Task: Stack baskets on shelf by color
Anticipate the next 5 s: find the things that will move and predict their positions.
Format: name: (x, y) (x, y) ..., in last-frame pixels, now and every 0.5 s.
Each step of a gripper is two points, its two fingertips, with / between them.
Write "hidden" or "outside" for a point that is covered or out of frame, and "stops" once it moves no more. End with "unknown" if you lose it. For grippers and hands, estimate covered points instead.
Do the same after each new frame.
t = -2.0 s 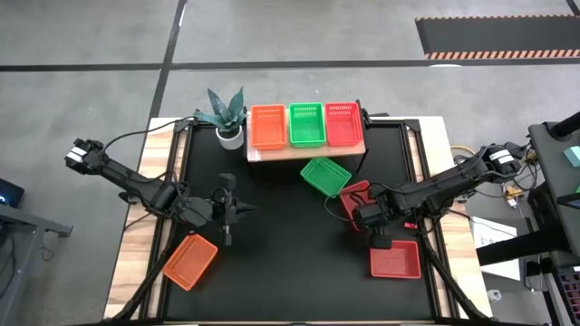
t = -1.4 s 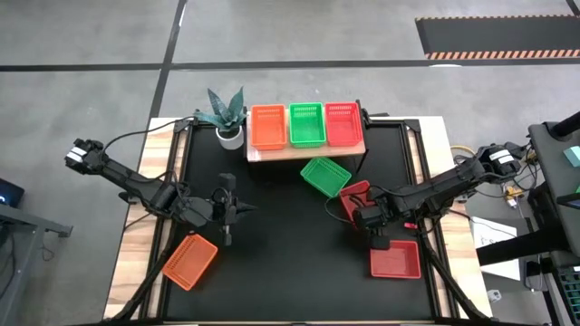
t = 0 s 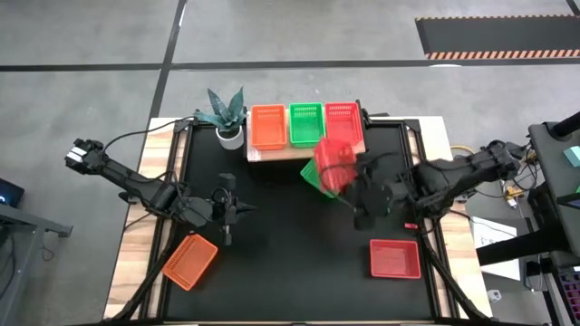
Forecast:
red plastic basket: (336, 167) (342, 132) (345, 115) (345, 122) stops
right gripper: (344, 185)/(346, 188) (344, 149)/(346, 153) (342, 129)/(343, 133) (338, 131)/(339, 135) (339, 132)/(340, 136) (340, 131)/(341, 138) (340, 130)/(342, 142) (337, 153)/(339, 165) (330, 197)/(333, 208) (325, 208)/(327, 217) (334, 203)/(335, 209)

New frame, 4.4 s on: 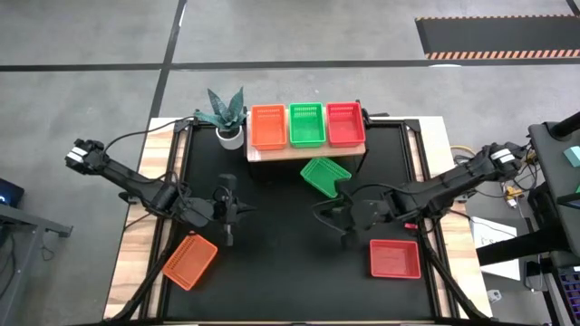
green plastic basket: (325, 177) (325, 177) (325, 177) (325, 177) (325, 177) (327, 177) (328, 179) (326, 186) (306, 188) (293, 157) (299, 138)
left gripper: (257, 207)/(257, 209) (260, 213)/(260, 216) (266, 220)/(266, 223) (270, 219)/(270, 222) (274, 219)/(274, 222) (274, 219)/(274, 222) (274, 218)/(274, 221) (271, 212)/(271, 214) (262, 201)/(262, 203) stops
right gripper: (324, 209)/(325, 218) (331, 205)/(332, 210) (348, 196)/(349, 204) (343, 189)/(345, 200) (337, 184)/(341, 196) (336, 186)/(339, 194) (334, 190)/(337, 194) (327, 199)/(329, 202) (312, 201)/(313, 205) (297, 173)/(298, 177) (300, 152)/(301, 155)

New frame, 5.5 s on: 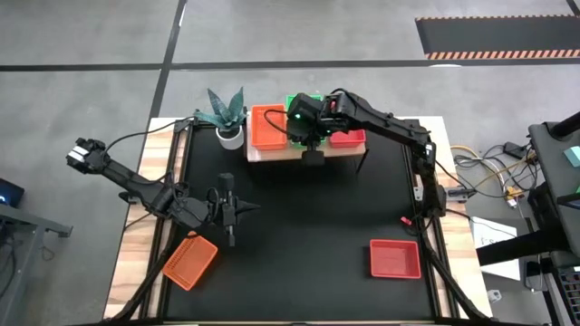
left gripper: (262, 206)/(262, 207) (261, 206)/(261, 207) (261, 206)/(261, 207) (261, 206)/(261, 207) (261, 206)/(261, 207) (261, 206)/(261, 207) (259, 207)/(259, 209) (257, 209)/(257, 211) (255, 210)/(255, 213) (267, 225)/(267, 228) (285, 240)/(285, 242)
right gripper: (304, 130)/(304, 134) (304, 130)/(305, 134) (305, 130)/(306, 134) (305, 131)/(306, 135) (304, 132)/(304, 138) (303, 129)/(304, 140) (299, 149)/(301, 160) (295, 169)/(298, 180) (292, 188)/(295, 199) (300, 206)/(302, 213) (322, 208)/(323, 212)

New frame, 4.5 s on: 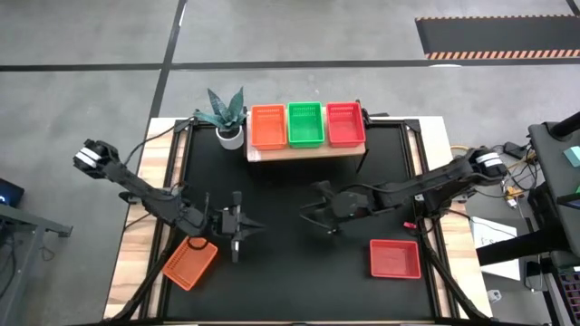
orange plastic basket: (189, 261) (189, 261) (189, 261) (189, 261) (189, 261) (189, 261) (189, 261) (191, 259) (198, 256) (220, 241) (245, 204)
left gripper: (267, 225)/(267, 228) (285, 240)/(285, 242) (295, 254)/(295, 256) (264, 262)/(258, 269) (226, 272)/(214, 275) (190, 283)/(176, 274) (185, 278)/(177, 274) (184, 275)/(179, 273) (194, 272)/(190, 271) (220, 257)/(216, 257) (239, 218)/(235, 219)
right gripper: (300, 206)/(302, 213) (322, 208)/(323, 212) (335, 201)/(336, 204) (340, 199)/(341, 202) stops

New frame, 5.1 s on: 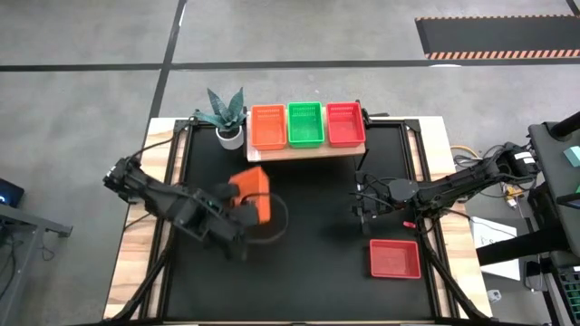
orange plastic basket: (250, 197) (264, 125) (266, 110) (266, 119) (266, 122) (267, 124) stops
left gripper: (243, 210)/(239, 211) (254, 137)/(250, 138) (255, 118)/(251, 119) (255, 125)/(251, 126) (255, 127)/(251, 128) (255, 128)/(250, 129) (258, 125)/(249, 126) (269, 115)/(258, 116) (269, 116)/(260, 117) (264, 122)/(258, 123) (246, 122)/(243, 124)

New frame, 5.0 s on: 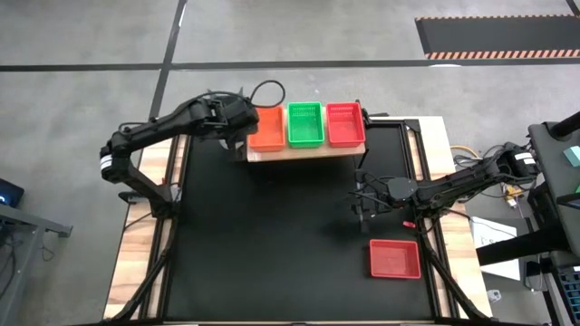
red plastic basket: (395, 259) (395, 259) (395, 259) (395, 259) (395, 259) (395, 259) (392, 258) (382, 254) (367, 236) (343, 197) (329, 173)
left gripper: (246, 122)/(243, 124) (251, 144)/(249, 147) (258, 175)/(257, 178) (266, 206)/(265, 209) (271, 224)/(271, 226) stops
right gripper: (336, 198)/(337, 201) (336, 198)/(337, 201) (334, 219)/(337, 224) (333, 240)/(338, 247) (343, 255)/(352, 262) (365, 253)/(376, 258) (366, 255)/(375, 258) (365, 257)/(369, 260) (357, 246)/(360, 249) (342, 214)/(345, 217) (333, 195)/(335, 197)

